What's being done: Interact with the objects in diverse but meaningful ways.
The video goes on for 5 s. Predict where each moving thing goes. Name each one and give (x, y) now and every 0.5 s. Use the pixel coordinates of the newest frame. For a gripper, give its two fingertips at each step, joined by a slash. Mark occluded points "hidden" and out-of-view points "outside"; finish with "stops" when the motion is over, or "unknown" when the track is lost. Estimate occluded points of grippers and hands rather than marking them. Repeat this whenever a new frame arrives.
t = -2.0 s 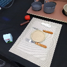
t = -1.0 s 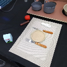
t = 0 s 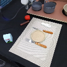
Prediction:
gripper: (26, 7)/(30, 2) (27, 13)/(29, 8) (27, 14)/(28, 9) (28, 14)/(28, 9) (28, 15)/(27, 10) (27, 16)/(26, 11) (26, 17)/(25, 12) (26, 17)/(26, 12) (27, 18)/(26, 13) (26, 18)/(26, 14) (27, 18)/(26, 15)

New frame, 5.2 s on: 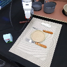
red toy tomato: (28, 17) (29, 13) (31, 11) (33, 12) (36, 17) (36, 23) (37, 30) (36, 38) (34, 47) (33, 48) (34, 48)
gripper: (27, 17)/(27, 14) (27, 11)/(27, 8) (30, 11)/(30, 8) (32, 11)/(32, 8) (34, 16)/(35, 13) (36, 23)/(37, 19) (37, 30)/(38, 26) (36, 38)/(37, 34) (33, 47)/(35, 42) (31, 50)/(34, 43) (35, 48)/(38, 39)

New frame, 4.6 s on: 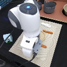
gripper: (32, 50)/(34, 43) (35, 47)/(39, 37) (43, 36)/(45, 26) (50, 27)/(50, 18) (53, 23)/(53, 15) (53, 19)/(55, 12) (51, 23)/(53, 16) (49, 25)/(52, 19) (48, 23)/(52, 18) (46, 24)/(50, 18) (46, 25)/(50, 20)

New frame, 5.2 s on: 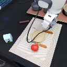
white toy fish: (46, 25) (48, 22) (50, 20) (51, 18) hidden hidden hidden hidden hidden hidden (38, 36)
gripper: (46, 26)/(49, 21) (47, 25)/(48, 24) (50, 23)/(51, 21) (52, 18)/(54, 16) (49, 24)/(51, 22) (42, 30)/(45, 28) (39, 32)/(41, 30) (38, 34)/(40, 32) (38, 35)/(41, 33) (37, 36)/(43, 31) (34, 34)/(40, 29)

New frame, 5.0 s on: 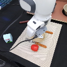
gripper: (34, 34)/(40, 29) (29, 34)/(36, 28) (26, 30)/(34, 25) (19, 28)/(28, 23) (14, 27)/(25, 23) (7, 30)/(19, 25) (3, 33)/(15, 29) (1, 35)/(13, 31) outside/(9, 32) outside/(7, 33) outside/(8, 33)

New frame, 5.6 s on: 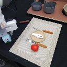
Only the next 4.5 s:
light blue milk carton: (7, 38) (7, 38) (7, 38) (10, 36) (18, 28) (28, 18) (34, 17) (40, 17) (43, 17) (43, 19)
gripper: outside/(9, 33) outside/(10, 33) (2, 36)/(10, 34) (4, 36)/(10, 34) (13, 26)/(19, 23) (24, 15)/(29, 12) (34, 12)/(38, 9) (42, 13)/(45, 10) (41, 16)/(44, 13) (40, 19)/(43, 15)

